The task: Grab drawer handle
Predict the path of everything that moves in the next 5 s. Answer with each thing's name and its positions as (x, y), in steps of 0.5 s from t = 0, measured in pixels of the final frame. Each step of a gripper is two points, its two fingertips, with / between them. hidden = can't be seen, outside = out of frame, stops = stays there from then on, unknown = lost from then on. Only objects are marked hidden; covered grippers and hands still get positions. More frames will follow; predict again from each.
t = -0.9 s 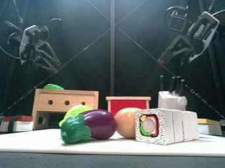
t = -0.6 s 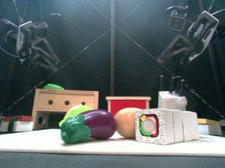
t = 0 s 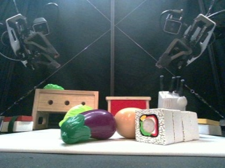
left gripper: (58, 56)/(59, 66) (66, 63)/(66, 73) (72, 60)/(72, 70) (81, 68)/(80, 74) (99, 84)/(97, 87) (119, 90)/(117, 93) (127, 88)/(124, 92) (118, 80)/(116, 83) (118, 82)/(115, 84) (117, 84)/(114, 87) (117, 86)/(114, 88)
right gripper: (156, 65)/(159, 67) (153, 66)/(156, 68) (152, 64)/(154, 66) (148, 64)/(151, 67) (138, 67)/(140, 69) (138, 73)/(140, 75) (136, 75)/(138, 77) (138, 63)/(140, 65) (139, 59)/(141, 60) (143, 64)/(146, 65) (147, 69)/(149, 70)

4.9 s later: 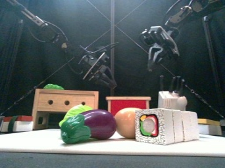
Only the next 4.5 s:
left gripper: (116, 86)/(113, 88) (119, 87)/(116, 89) (121, 95)/(118, 98) (123, 101)/(119, 102) stops
right gripper: (148, 69)/(151, 71) (142, 67)/(144, 68) (136, 85)/(138, 86) (131, 98)/(137, 101) (127, 109)/(136, 109) (126, 105)/(136, 106) (126, 109)/(138, 109) (125, 114)/(139, 114) (125, 116)/(138, 116) (126, 117)/(137, 117)

